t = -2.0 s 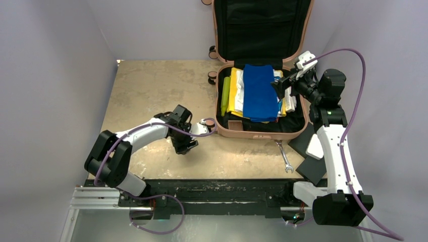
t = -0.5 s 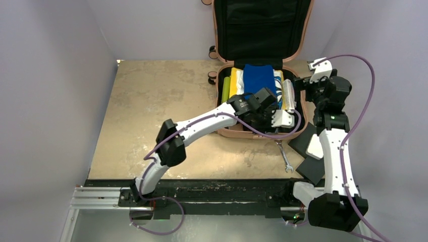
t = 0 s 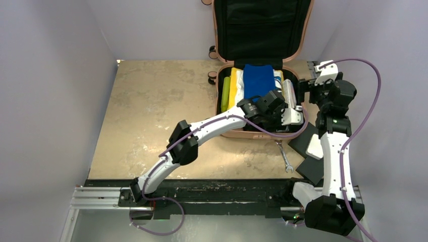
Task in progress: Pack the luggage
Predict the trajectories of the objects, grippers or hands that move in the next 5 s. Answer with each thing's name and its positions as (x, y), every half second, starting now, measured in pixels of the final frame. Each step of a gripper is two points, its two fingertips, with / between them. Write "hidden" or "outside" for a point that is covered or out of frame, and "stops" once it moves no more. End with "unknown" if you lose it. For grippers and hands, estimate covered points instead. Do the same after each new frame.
robot's left gripper: (277, 118)/(278, 130) (279, 119)/(279, 131) (279, 113)/(280, 132) (281, 110)/(283, 130) (254, 65)/(266, 86) (207, 31)/(226, 39) (203, 25)/(220, 29) (202, 20)/(213, 22) (206, 22)/(215, 23) (216, 24)/(222, 26) (217, 24)/(222, 25)
robot's right gripper: (301, 87)/(325, 83) (299, 88)/(323, 83) (299, 88)/(323, 83) (297, 88)/(320, 83) (296, 65)/(318, 61) (293, 51)/(312, 51) (290, 73)/(310, 72) (288, 82)/(308, 80) stops

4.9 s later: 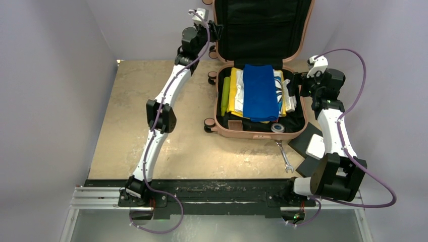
pink hard-shell suitcase: (262, 70) (262, 70) (264, 70) (266, 73) (266, 82) (262, 89) (260, 88) (258, 88) (257, 88) (255, 87) (253, 87)
robot's left gripper: (217, 24)/(223, 26) (218, 24)/(219, 24) (221, 24)/(221, 24) (224, 31)/(225, 31) (218, 59)/(219, 59) (212, 82)/(213, 82) (206, 112)/(212, 115) (213, 117)/(219, 121) (196, 72)/(211, 82) (185, 84)/(200, 89) (199, 95)/(209, 100)
robot's right gripper: (288, 85)/(308, 82) (290, 84)/(310, 82) (309, 73)/(331, 77) (323, 79)/(344, 89) (326, 84)/(346, 95) (334, 92)/(354, 103) (326, 95)/(347, 104) (319, 100)/(339, 108) (313, 101)/(333, 108) (318, 101)/(337, 109) (314, 107)/(333, 113)

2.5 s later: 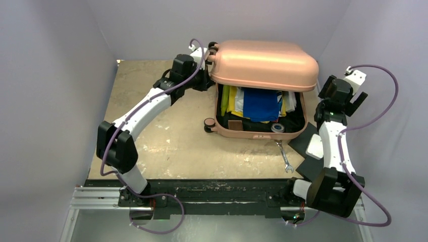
pink hard-shell suitcase: (262, 89) (260, 88) (258, 88) (256, 88) (255, 87) (253, 87) (251, 86) (249, 86) (247, 85) (245, 85) (243, 84)
robot's left gripper: (212, 83)/(213, 83) (206, 114)/(212, 116) (213, 116)/(219, 121) (194, 70)/(208, 80) (186, 84)/(200, 89) (199, 95)/(209, 101) (202, 98)/(211, 102) (173, 108)/(185, 112) (166, 117)/(177, 125) (184, 125)/(193, 135) (188, 113)/(195, 120)
robot's right gripper: (333, 92)/(354, 103) (326, 95)/(346, 105) (319, 100)/(339, 107) (314, 101)/(333, 108) (318, 101)/(337, 109) (314, 107)/(333, 113) (307, 104)/(327, 109) (274, 94)/(293, 92) (259, 77)/(277, 74) (276, 76)/(299, 72) (269, 109)/(289, 102)

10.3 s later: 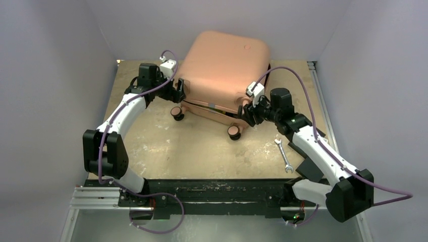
pink hard-shell suitcase: (223, 80) (224, 80) (224, 80) (224, 80) (224, 80) (226, 80) (228, 81) (226, 84) (223, 88) (219, 91) (216, 95)
robot's left gripper: (170, 90)/(185, 96) (170, 89)/(185, 95) (166, 77)/(181, 82) (159, 66)/(174, 67) (166, 79)/(180, 80) (170, 89)/(183, 89) (172, 104)/(185, 104) (184, 115)/(196, 118) (186, 128)/(197, 133) (166, 125)/(176, 133) (143, 112)/(159, 118)
robot's right gripper: (241, 117)/(248, 109) (240, 121)/(246, 113) (238, 130)/(247, 111) (250, 101)/(268, 88) (269, 86)/(287, 88) (284, 87)/(285, 88) (273, 82)/(273, 82) (268, 74)/(268, 74) (260, 72)/(260, 72) (247, 73)/(247, 73) (258, 57)/(258, 57)

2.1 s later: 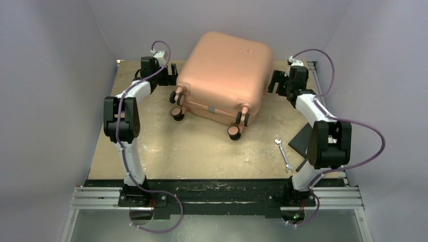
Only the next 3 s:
pink hard-shell suitcase: (224, 80) (226, 81) (228, 82) (225, 85) (222, 89) (219, 92) (216, 96)
robot's left gripper: (167, 80)/(181, 80) (171, 94)/(184, 94) (174, 106)/(187, 108) (187, 118)/(198, 122) (185, 130)/(195, 137) (157, 122)/(169, 130) (143, 107)/(158, 112)
robot's right gripper: (270, 87)/(287, 90) (281, 87)/(282, 88) (270, 80)/(270, 80) (267, 74)/(267, 74) (258, 72)/(258, 72) (243, 74)/(243, 74) (269, 51)/(270, 51)

